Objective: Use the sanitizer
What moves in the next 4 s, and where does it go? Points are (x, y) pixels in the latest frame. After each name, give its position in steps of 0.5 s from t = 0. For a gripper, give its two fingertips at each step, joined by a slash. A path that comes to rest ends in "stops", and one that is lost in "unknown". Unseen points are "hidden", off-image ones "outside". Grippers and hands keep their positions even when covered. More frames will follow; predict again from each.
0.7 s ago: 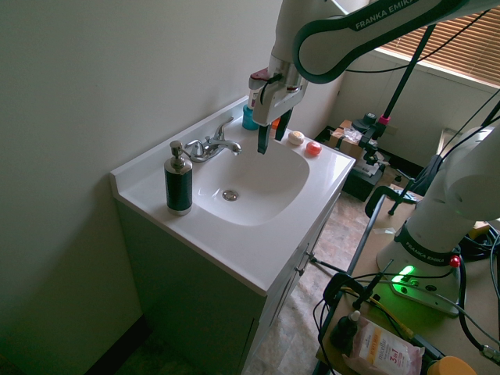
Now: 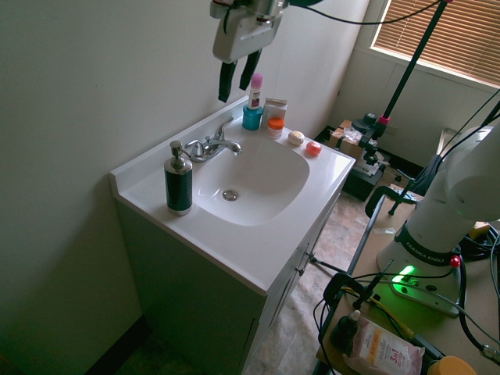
robot gripper: (223, 101)/(243, 88) (195, 111)/(211, 100) (179, 125)/(188, 120) (174, 139)/(179, 137) (175, 144)/(179, 142) (175, 150)/(179, 148) (190, 151)/(195, 149) (227, 145)/(235, 140) (263, 138)/(275, 131)

